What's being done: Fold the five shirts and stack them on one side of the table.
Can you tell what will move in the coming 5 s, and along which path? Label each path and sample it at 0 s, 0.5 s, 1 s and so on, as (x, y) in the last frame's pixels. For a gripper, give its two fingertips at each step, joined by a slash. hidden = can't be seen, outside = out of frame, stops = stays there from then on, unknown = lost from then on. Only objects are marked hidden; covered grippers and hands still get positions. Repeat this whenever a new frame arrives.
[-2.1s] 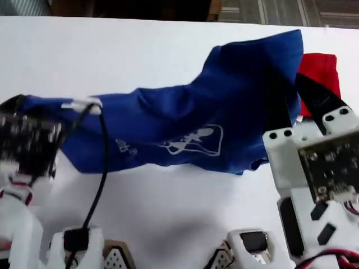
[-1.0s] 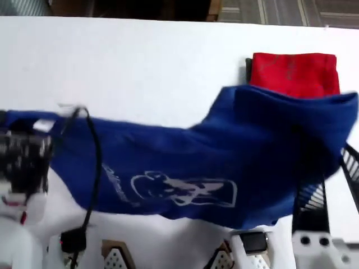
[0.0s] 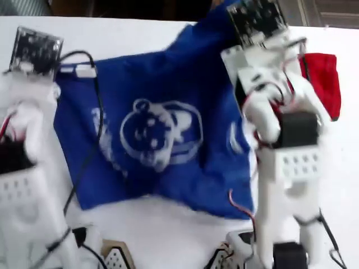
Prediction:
blue printed T-shirt: (157, 122) (159, 115) (160, 114) (158, 116) (157, 119) (158, 126) (159, 132) (160, 137) (160, 142) (160, 144) (159, 145)
left gripper: (45, 72)/(50, 72) (55, 70)/(60, 71) (62, 72)/(67, 73) (63, 73)/(68, 74) (66, 81)/(71, 82) (67, 95)/(72, 97) (67, 113)/(72, 115) (67, 132)/(72, 134) (67, 147)/(72, 150) (66, 161)/(70, 164) (66, 155)/(74, 159)
right gripper: (227, 38)/(234, 35) (215, 40)/(221, 38) (211, 39)/(217, 38) (209, 45)/(215, 43) (207, 59)/(212, 57) (212, 70)/(217, 69) (221, 73)/(227, 72) (230, 79)/(235, 77) (232, 118)/(237, 116) (231, 149)/(236, 147) (224, 143)/(231, 140)

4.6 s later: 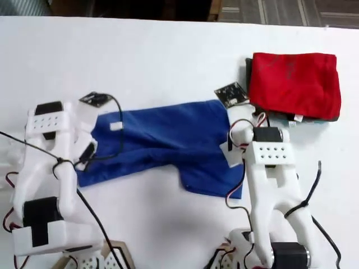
blue printed T-shirt: (159, 145) (159, 145) (158, 145) (158, 143) (157, 135) stops
left gripper: (65, 164)/(70, 167) (66, 153)/(75, 157) (68, 142)/(80, 148) (70, 134)/(84, 140) (69, 124)/(83, 130) (68, 127)/(81, 132) (68, 142)/(80, 147) (67, 148)/(78, 153) stops
right gripper: (230, 154)/(236, 152) (222, 140)/(230, 137) (215, 126)/(225, 122) (210, 115)/(222, 110) (214, 104)/(225, 101) (216, 96)/(227, 93) (207, 104)/(217, 100) (193, 119)/(204, 114) (192, 134)/(203, 129) (196, 143)/(206, 138) (198, 149)/(206, 145)

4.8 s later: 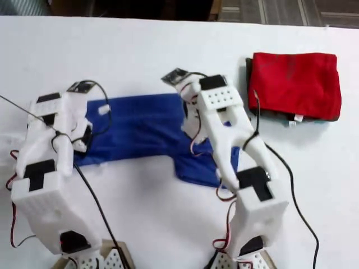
blue printed T-shirt: (157, 132) (157, 133) (158, 134) (158, 134) (158, 134) (158, 134) (157, 134) (157, 131) (155, 128) (153, 123) (153, 122)
right gripper: (198, 143)/(207, 139) (197, 157)/(204, 153) (196, 171)/(202, 168) (194, 176)/(200, 172) (192, 181)/(199, 177) (193, 185)/(199, 181) (198, 181)/(204, 177) (203, 167)/(209, 164) (200, 146)/(206, 142) (202, 118)/(208, 115) (208, 107)/(216, 103)

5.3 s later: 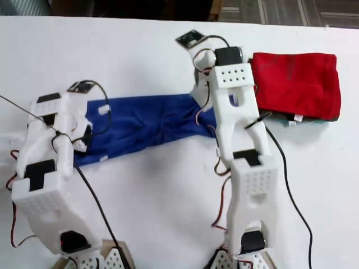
left gripper: (67, 149)/(78, 154) (67, 149)/(78, 154) (67, 149)/(78, 154) (67, 149)/(78, 154) (67, 149)/(78, 154) (67, 149)/(78, 154) (67, 149)/(78, 154) (67, 149)/(78, 154) (67, 149)/(78, 154) (66, 145)/(79, 149) (64, 144)/(81, 143)
right gripper: (203, 109)/(214, 105) (214, 132)/(224, 128) (224, 122)/(232, 118) (228, 115)/(236, 112) (211, 111)/(221, 107) (183, 120)/(193, 115) (182, 113)/(192, 109) (207, 120)/(217, 116) (225, 129)/(235, 125) (234, 120)/(244, 117) (247, 148)/(257, 146)

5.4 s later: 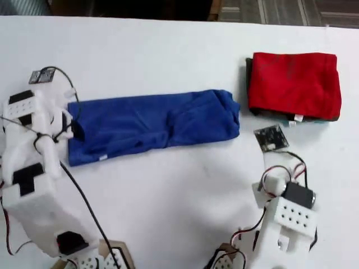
blue printed T-shirt: (153, 123) (154, 123) (152, 124) (138, 125) (123, 127) (139, 125) (156, 124) (159, 123) stops
left gripper: (62, 145)/(83, 140) (67, 145)/(90, 140) (77, 143)/(90, 140) (66, 138)/(71, 136) (62, 129)/(67, 128) (108, 123)/(113, 123) (155, 117)/(160, 119) (160, 113)/(167, 115) (156, 110)/(165, 113) (151, 107)/(163, 110) (154, 105)/(164, 108)
right gripper: (257, 190)/(268, 190) (258, 192)/(269, 192) (256, 198)/(266, 198) (254, 202)/(264, 202) stops

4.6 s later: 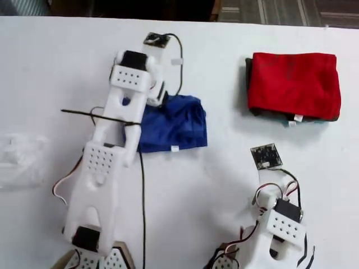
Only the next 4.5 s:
left gripper: (150, 106)/(162, 109) (155, 105)/(165, 107) (160, 103)/(167, 105) (166, 102)/(171, 104) (174, 102)/(179, 104) (182, 101)/(187, 104) (178, 102)/(183, 105) (174, 103)/(179, 105) (179, 100)/(184, 102) (172, 106)/(181, 110)

